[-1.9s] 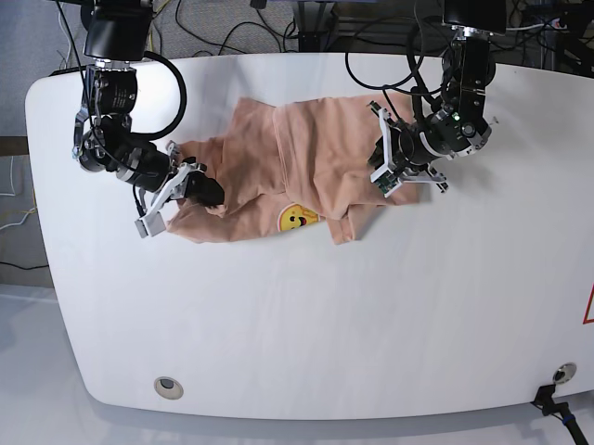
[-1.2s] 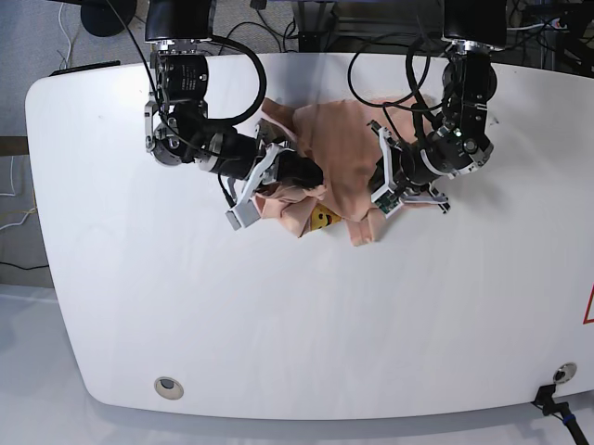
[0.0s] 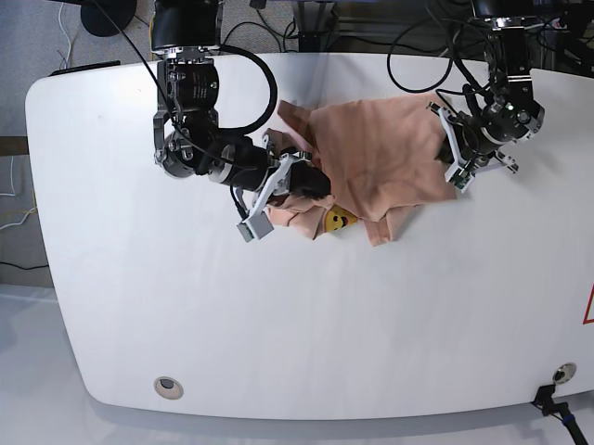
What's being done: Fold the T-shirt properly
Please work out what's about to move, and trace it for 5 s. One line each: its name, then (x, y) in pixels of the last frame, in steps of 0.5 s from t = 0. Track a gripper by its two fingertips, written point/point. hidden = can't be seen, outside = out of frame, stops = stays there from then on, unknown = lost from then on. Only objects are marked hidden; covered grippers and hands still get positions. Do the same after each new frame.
peach T-shirt with yellow emoji print: (359, 164) (366, 168) (381, 167) (387, 167) (390, 167) (393, 167) (392, 168) (391, 168) (394, 164) (398, 161) (399, 162)
robot's left gripper: (444, 164)/(441, 162) (433, 166)/(430, 163) (433, 169)/(430, 166) (433, 168)/(430, 166) (443, 168)/(440, 166) (442, 168)/(439, 166) (443, 172)/(440, 169) (462, 196)/(459, 194) (479, 252)/(475, 250) (422, 214)/(419, 212) (432, 179)/(428, 177)
robot's right gripper: (326, 197)/(322, 198) (336, 205)/(332, 206) (401, 178)/(397, 180) (434, 158)/(422, 167) (462, 144)/(439, 171) (452, 144)/(436, 182) (448, 125)/(440, 165) (447, 142)/(440, 183) (430, 203)/(413, 242) (391, 189)/(371, 223) (388, 213)/(363, 241)

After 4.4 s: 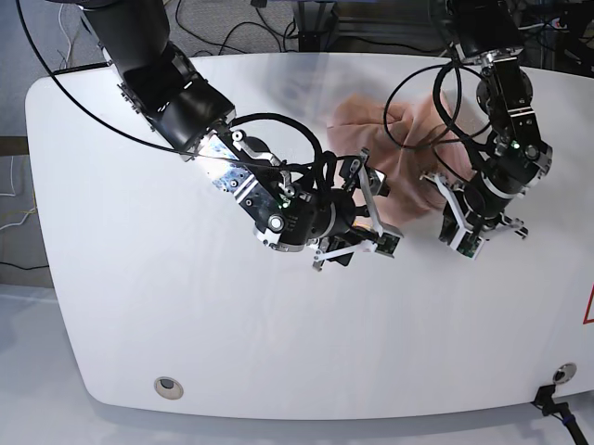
peach T-shirt with yellow emoji print: (397, 161) (399, 162) (401, 163) (403, 164) (397, 174) (391, 184) (380, 192) (381, 194) (377, 198) stops
robot's left gripper: (444, 239)/(440, 237) (429, 183)/(426, 181) (438, 188)/(435, 186) (430, 157)/(426, 154) (427, 155)/(423, 153) (427, 195)/(424, 192) (404, 220)/(401, 218) (431, 225)/(427, 222) (419, 152)/(416, 149) (427, 193)/(424, 191) (430, 199)/(427, 196)
robot's right gripper: (385, 196)/(366, 231) (386, 207)/(361, 237) (390, 217)/(363, 243) (413, 225)/(387, 249) (382, 230)/(382, 230) (338, 208)/(338, 208) (336, 180)/(336, 180) (345, 224)/(345, 224) (345, 259)/(345, 259) (333, 217)/(333, 217) (334, 224)/(334, 224)

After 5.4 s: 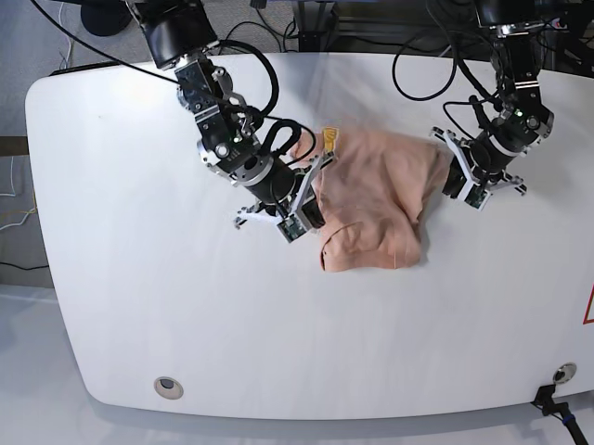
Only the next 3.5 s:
robot's left gripper: (448, 195)/(445, 193) (462, 161)/(458, 159) (473, 112)/(470, 110) (494, 64)/(490, 63) (440, 6)/(437, 5) outside (411, 14)/(408, 13) (413, 20)/(410, 20)
robot's right gripper: (318, 225)/(318, 225) (284, 189)/(283, 189) (197, 147)/(197, 147) (201, 46)/(200, 46) outside outside outside (229, 6)/(229, 6)

